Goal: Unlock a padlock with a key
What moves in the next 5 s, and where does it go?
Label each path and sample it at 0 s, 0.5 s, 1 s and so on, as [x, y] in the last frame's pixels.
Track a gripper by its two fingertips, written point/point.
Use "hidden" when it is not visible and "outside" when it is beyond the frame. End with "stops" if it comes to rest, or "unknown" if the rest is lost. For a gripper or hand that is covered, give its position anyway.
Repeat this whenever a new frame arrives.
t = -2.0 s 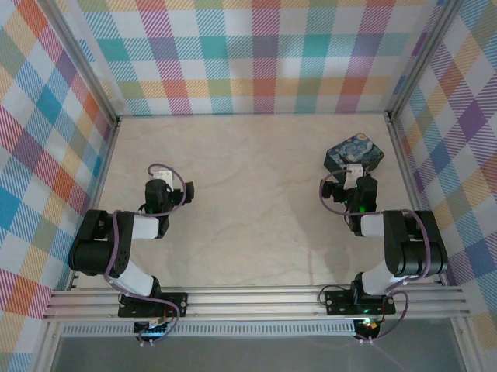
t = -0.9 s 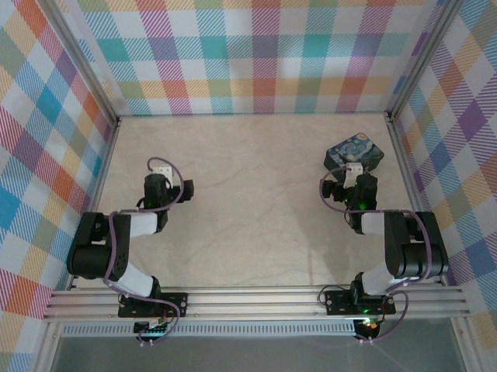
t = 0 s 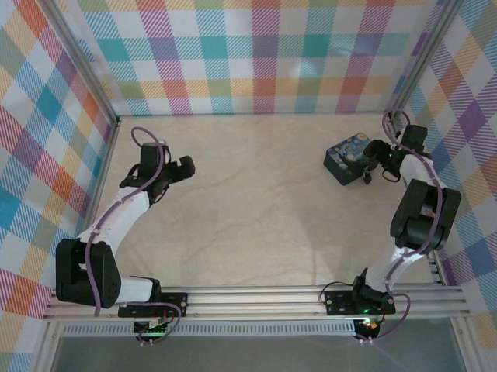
blue Starry Night tin box: [354, 159] [347, 157] [283, 163] [256, 174] [247, 179] stops
small metal padlock: [367, 177] [362, 174] [301, 178] [273, 190] [261, 196] [257, 198] stops
small silver keys on a ring: hidden hidden hidden [153, 177] [153, 177] [153, 177] hidden [153, 177] [153, 177] [153, 182] [166, 192]
robot's left gripper: [160, 169]/[186, 163] [182, 172]/[210, 171] [183, 182]/[210, 179] [190, 191]/[214, 185] [218, 197]/[240, 188] [225, 180]/[246, 172] [199, 172]/[222, 162] [146, 179]/[161, 171] [144, 180]/[156, 175] [150, 180]/[155, 177] [159, 188]/[159, 188]
robot's right gripper: [370, 151]/[389, 163] [356, 156]/[366, 163] [294, 163]/[301, 168] [256, 177]/[268, 183] [261, 154]/[277, 155] [261, 169]/[275, 169] [268, 165]/[284, 165] [254, 169]/[269, 167] [249, 171]/[264, 170] [248, 173]/[263, 172] [244, 178]/[258, 177]

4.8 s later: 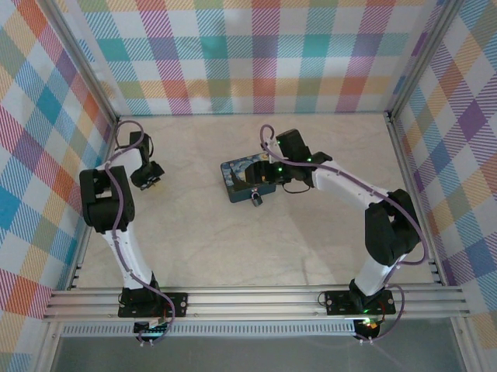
small silver keys on a ring: [153, 187] [185, 200] [217, 212] [245, 205] [251, 203] [257, 202] [259, 202] [255, 196] [254, 193] stops
robot's left gripper: [152, 181]/[153, 181] [176, 196]/[176, 196] [217, 204]/[218, 204] [243, 204]/[243, 204] [254, 201]/[254, 201] [256, 201]/[256, 201] [256, 201]/[256, 201] [248, 192]/[255, 194] [244, 193]/[254, 192] [247, 187]/[254, 186] [247, 189]/[251, 189]
robot's right gripper: [246, 176]/[260, 175] [244, 180]/[258, 179] [253, 189]/[263, 187] [264, 191]/[266, 189] [262, 194]/[262, 193] [261, 194]/[261, 193] [259, 195]/[259, 195] [261, 191]/[261, 191] [260, 184]/[260, 184] [254, 184]/[254, 184] [254, 181]/[254, 181]

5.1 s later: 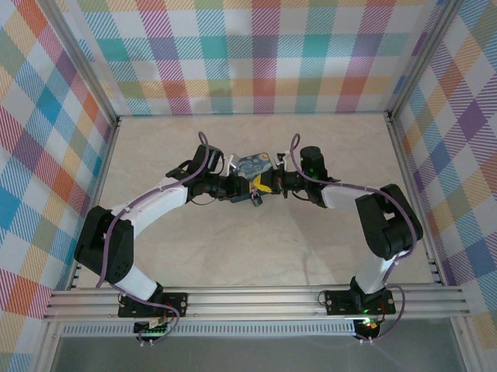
robot's left gripper: [247, 190]/[251, 189] [250, 191]/[250, 191] [248, 188]/[248, 188] [249, 190]/[249, 190] [250, 186]/[250, 186] [249, 186]/[249, 186] [240, 186]/[250, 196] [238, 175]/[249, 171] [248, 179]/[255, 174] [250, 178]/[253, 176] [250, 180]/[250, 180]
robot's right gripper: [254, 181]/[254, 181] [254, 183]/[254, 183] [258, 178]/[262, 184] [264, 174]/[267, 185] [254, 179]/[256, 186] [254, 181]/[254, 182] [260, 179]/[260, 180] [260, 178]/[260, 178] [257, 176]/[257, 176] [253, 175]/[253, 175] [260, 174]/[264, 183]

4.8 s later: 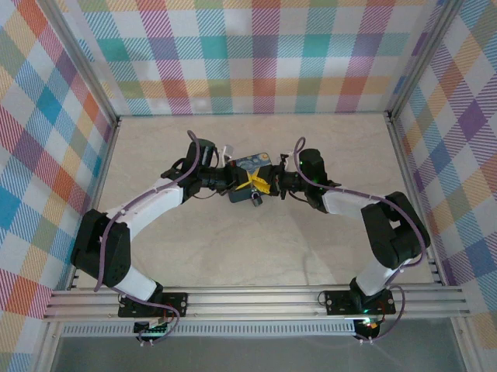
small silver keys on a ring: [253, 186] [257, 195] [261, 200] [264, 200] [263, 199] [263, 197] [265, 196] [276, 197] [291, 198] [289, 201] [287, 204]
robot's left gripper: [250, 177]/[250, 177] [254, 192]/[254, 192] [256, 197]/[256, 197] [257, 195]/[257, 195] [259, 191]/[259, 191] [260, 189]/[260, 189] [248, 184]/[256, 185] [243, 198]/[258, 194] [251, 202]/[267, 196] [255, 199]/[269, 196] [249, 198]/[262, 196]
robot's right gripper: [252, 174]/[254, 179] [266, 177]/[271, 181] [265, 191]/[267, 190] [265, 192]/[266, 191] [265, 191]/[266, 191] [264, 191]/[264, 191] [265, 193]/[265, 193] [288, 188]/[288, 188] [294, 193]/[294, 193] [295, 197]/[295, 197] [291, 200]/[291, 200]

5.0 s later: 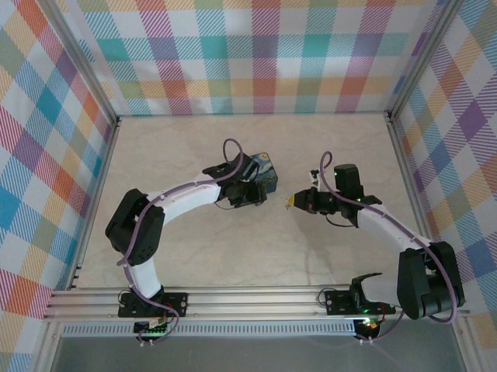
small silver keys on a ring: [287, 204] [281, 197] [275, 192] [273, 196] [270, 199] [268, 200] [267, 200] [265, 199] [264, 198] [262, 200] [260, 203]
robot's left gripper: [249, 198]/[262, 196] [252, 188]/[261, 195] [258, 187]/[261, 201] [261, 184]/[263, 194] [263, 190]/[264, 199] [262, 191]/[263, 196] [262, 194]/[262, 194] [259, 198]/[259, 198] [256, 203]/[256, 203] [257, 208]/[257, 208] [255, 207]/[255, 207]
robot's right gripper: [291, 200]/[291, 200] [284, 194]/[284, 194] [277, 192]/[277, 192] [273, 196]/[273, 196] [272, 197]/[272, 197] [271, 199]/[271, 199] [270, 198]/[270, 198] [270, 193]/[274, 198] [272, 187]/[275, 186] [267, 196]/[268, 194] [261, 200]/[261, 199]

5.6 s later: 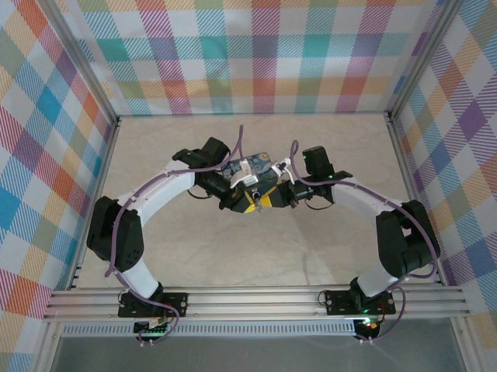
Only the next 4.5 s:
small silver keys on a ring: [259, 205] [262, 209] [271, 205] [278, 199] [287, 200] [296, 200] [299, 201] [297, 202] [297, 204] [283, 210]
robot's left gripper: [253, 208]/[253, 208] [249, 200]/[250, 203] [233, 159]/[239, 163] [214, 175]/[229, 174] [246, 196]/[261, 194] [254, 197]/[268, 195] [254, 197]/[263, 195] [250, 196]/[262, 193] [254, 193]/[262, 192] [257, 189]/[264, 186]
robot's right gripper: [260, 202]/[260, 202] [265, 210]/[265, 210] [273, 201]/[273, 201] [282, 192]/[282, 192] [301, 194]/[301, 194] [306, 196]/[306, 196] [305, 199]/[305, 199] [304, 200]/[304, 200] [303, 201]/[303, 201] [291, 205]/[291, 205]

